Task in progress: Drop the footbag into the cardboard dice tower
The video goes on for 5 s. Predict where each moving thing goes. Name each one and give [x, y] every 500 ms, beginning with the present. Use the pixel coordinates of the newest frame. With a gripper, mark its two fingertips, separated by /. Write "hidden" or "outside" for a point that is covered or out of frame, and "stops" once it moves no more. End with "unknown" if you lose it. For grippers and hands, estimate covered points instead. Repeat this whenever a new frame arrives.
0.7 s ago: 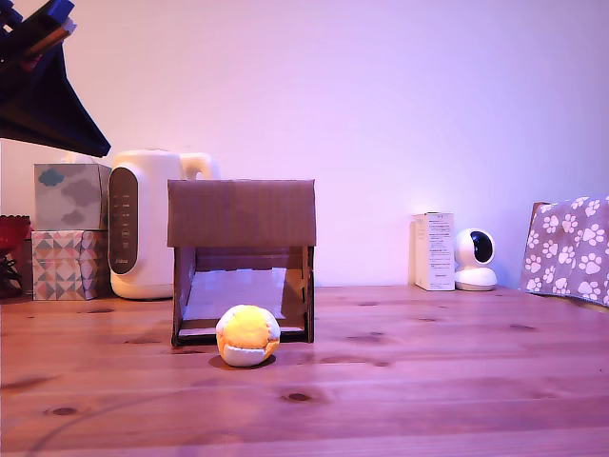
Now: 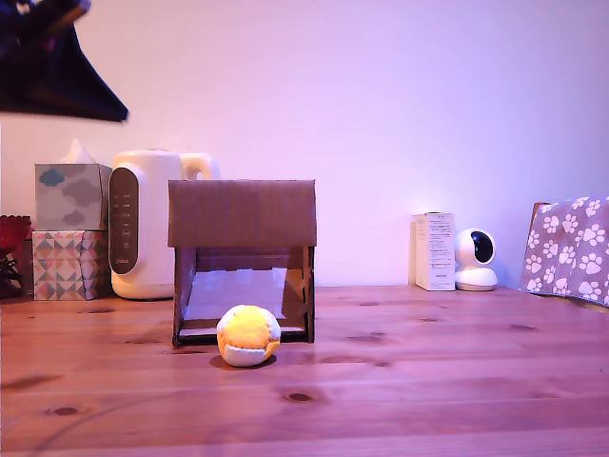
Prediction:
yellow and white footbag: [247, 335] [247, 335] [247, 335] [247, 335] [247, 335] [248, 335] [251, 327] [255, 256] [247, 136] [246, 104] [253, 142]
gripper: [127, 115]/[127, 115] [166, 166]/[166, 165] [190, 247]/[190, 247] [187, 254]/[236, 238] [197, 301]/[256, 296] [232, 339]/[290, 339] [257, 344]/[268, 344] [269, 266]/[276, 264] [249, 106]/[256, 103] [240, 78]/[246, 75] [259, 159]/[266, 157]

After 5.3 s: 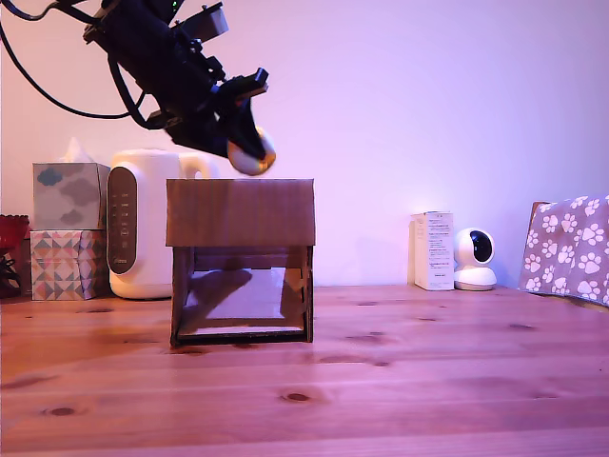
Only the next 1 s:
yellow and white footbag: [251, 150] [259, 228] [267, 305]
gripper: [252, 160]/[267, 156] [234, 146]/[264, 134] [256, 156]/[257, 155]

